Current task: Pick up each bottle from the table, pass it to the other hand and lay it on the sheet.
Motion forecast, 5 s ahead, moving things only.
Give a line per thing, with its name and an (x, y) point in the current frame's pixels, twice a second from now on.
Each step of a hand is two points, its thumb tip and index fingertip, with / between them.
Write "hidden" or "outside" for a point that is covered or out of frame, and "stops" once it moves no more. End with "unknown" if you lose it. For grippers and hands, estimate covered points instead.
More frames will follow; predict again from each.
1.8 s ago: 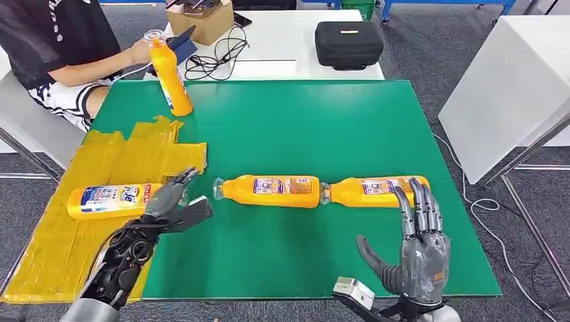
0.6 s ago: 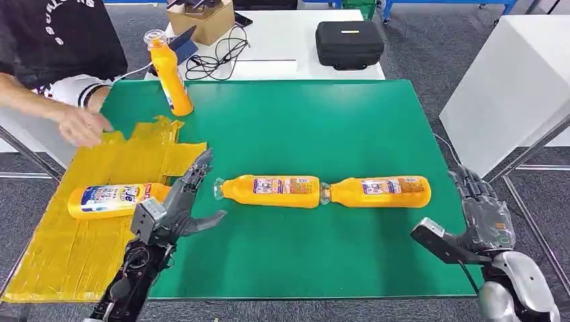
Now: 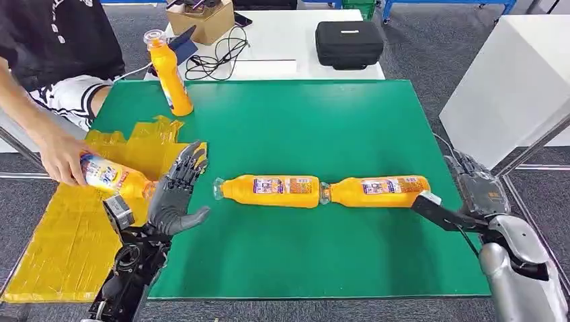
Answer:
orange juice bottle: (114, 177) (89, 88) (108, 83) (126, 78) (145, 73) stops
orange juice bottle: (378, 192) (378, 192) (376, 191) (375, 190) (374, 189) (374, 190) (375, 190) (382, 176) (390, 157) (381, 149) (329, 162)
left robot hand: (209, 208)/(199, 141) (212, 198)/(201, 133) (211, 193)/(200, 129) (211, 188)/(199, 125) (210, 183)/(198, 122) (215, 182)/(201, 126) (220, 182)/(203, 129) (221, 187)/(204, 133) (222, 193)/(205, 137) (229, 204)/(216, 138) (254, 224)/(248, 143)
right robot hand: (429, 206)/(445, 157) (419, 191)/(426, 142) (406, 196)/(411, 150) (392, 200)/(395, 158) (379, 205)/(380, 165) (382, 206)/(384, 170) (384, 208)/(387, 174) (382, 194)/(398, 162) (379, 176)/(411, 145) (362, 168)/(405, 134) (322, 186)/(349, 143)
human hand: (96, 153)/(85, 184) (96, 83)/(114, 109) (112, 71)/(126, 90) (127, 58)/(139, 71) (142, 46)/(151, 52) (145, 48)/(153, 54) stops

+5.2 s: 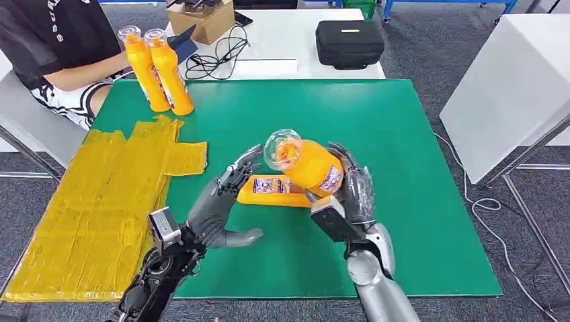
orange juice bottle: (310, 166) (256, 188) (228, 205) (213, 209) (206, 205) (196, 200) (180, 192) (183, 170) (169, 171) (158, 177) (142, 186)
left robot hand: (263, 232)/(260, 146) (265, 228)/(257, 142) (249, 227)/(238, 142) (245, 226)/(230, 153) (238, 219)/(221, 173) (226, 214)/(214, 169) (207, 203)/(198, 162) (189, 185)/(199, 147) (185, 186)/(190, 150) (176, 193)/(181, 157) (162, 201)/(165, 163)
right robot hand: (308, 192)/(329, 146) (273, 216)/(273, 163) (251, 231)/(242, 176) (241, 233)/(228, 176) (235, 230)/(227, 171) (226, 228)/(231, 161) (274, 218)/(288, 157) (326, 221)/(352, 165) (331, 233)/(358, 180) (330, 244)/(353, 190) (325, 248)/(346, 191)

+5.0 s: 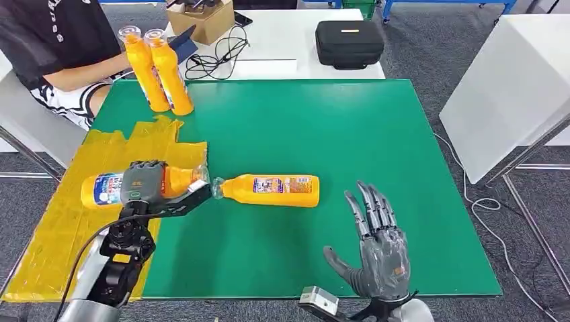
orange juice bottle: (142, 186) (147, 189) (155, 181) (160, 175) (160, 175) (159, 173) (146, 175) (95, 138) (85, 82) (110, 77) (110, 77)
left robot hand: (162, 201)/(165, 163) (163, 205)/(161, 163) (192, 192)/(176, 148) (213, 184)/(184, 132) (216, 190)/(187, 125) (240, 212)/(220, 132) (249, 215)/(230, 132) (251, 211)/(232, 128) (249, 205)/(227, 124) (241, 202)/(218, 125) (240, 199)/(216, 120)
right robot hand: (325, 248)/(346, 191) (320, 248)/(340, 190) (322, 248)/(341, 191) (328, 243)/(344, 188) (340, 229)/(356, 172) (346, 211)/(363, 154) (312, 210)/(325, 167) (282, 218)/(287, 163) (272, 199)/(278, 144) (274, 186)/(286, 139) (280, 198)/(285, 153)
human hand: (147, 48)/(156, 53) (147, 48)/(156, 53) (147, 48)/(156, 53) (143, 45)/(152, 51) (130, 35)/(139, 42) (114, 123)/(102, 138) (127, 152)/(113, 170) (94, 122)/(91, 147) (97, 91)/(113, 111) (106, 100)/(114, 115) (103, 115)/(100, 125)

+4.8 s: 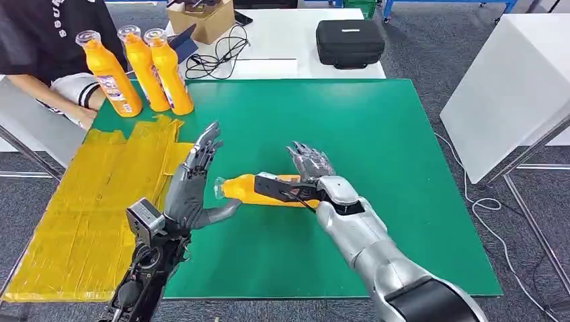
orange juice bottle: (271, 190) (271, 190) (271, 194) (273, 192) (274, 192) (275, 190) (290, 143) (310, 151) (246, 191) (223, 207) (245, 193)
left robot hand: (240, 201)/(216, 122) (240, 196)/(216, 117) (245, 189)/(224, 113) (251, 186)/(230, 112) (253, 186)/(232, 114) (252, 187)/(232, 115) (241, 197)/(216, 129) (236, 203)/(211, 143) (226, 217)/(217, 150) (225, 223)/(221, 156) (234, 221)/(219, 164)
right robot hand: (278, 191)/(288, 147) (282, 207)/(281, 162) (294, 218)/(296, 178) (298, 221)/(301, 179) (299, 220)/(302, 181) (298, 218)/(303, 182) (301, 185)/(321, 154) (318, 197)/(350, 152) (282, 224)/(292, 170) (267, 234)/(271, 176) (282, 224)/(292, 165)

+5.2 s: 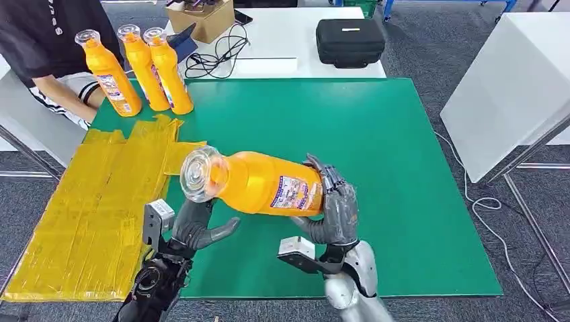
orange juice bottle: (258, 183) (273, 173) (269, 173) (262, 172) (227, 179) (192, 186) (178, 194) (176, 196) (179, 192) (182, 200) (198, 211)
left robot hand: (239, 220)/(216, 169) (232, 220)/(211, 167) (222, 219)/(205, 163) (223, 216)/(205, 156) (223, 211)/(207, 146) (222, 206)/(209, 136) (215, 210)/(201, 141) (212, 205)/(206, 154) (212, 198)/(198, 165) (211, 210)/(198, 170) (218, 222)/(207, 177)
right robot hand: (291, 218)/(305, 158) (298, 210)/(318, 154) (297, 208)/(315, 155) (289, 207)/(307, 155) (263, 211)/(274, 157) (236, 215)/(242, 159) (226, 222)/(224, 165) (224, 223)/(221, 166) (223, 226)/(219, 171) (230, 235)/(228, 181) (250, 251)/(254, 192)
human hand: outside (101, 51)/(110, 61) (131, 43)/(141, 48) (138, 48)/(148, 53) (139, 48)/(149, 53) (140, 48)/(149, 53) (140, 48)/(150, 53) stops

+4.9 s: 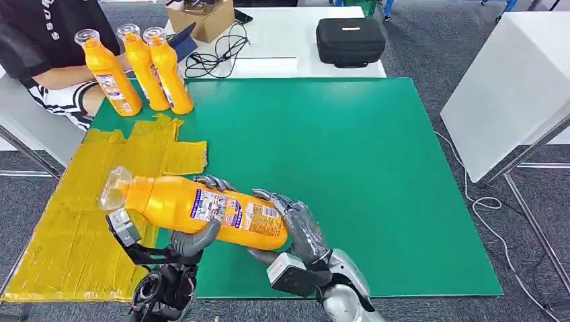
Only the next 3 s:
orange juice bottle: (198, 211) (201, 213) (173, 201) (152, 187) (156, 159) (151, 165) (142, 184)
left robot hand: (217, 221)/(207, 176) (220, 223)/(208, 178) (196, 207)/(181, 174) (179, 189)/(161, 160) (170, 171)/(161, 133) (163, 180)/(160, 141) (159, 197)/(158, 162)
right robot hand: (248, 250)/(253, 191) (254, 254)/(259, 194) (278, 247)/(309, 178) (293, 243)/(331, 174) (304, 234)/(352, 165) (309, 229)/(362, 157) (311, 228)/(363, 154)
human hand: (140, 48)/(150, 53) (142, 45)/(167, 40) (142, 44)/(173, 36) (142, 44)/(172, 37) stops

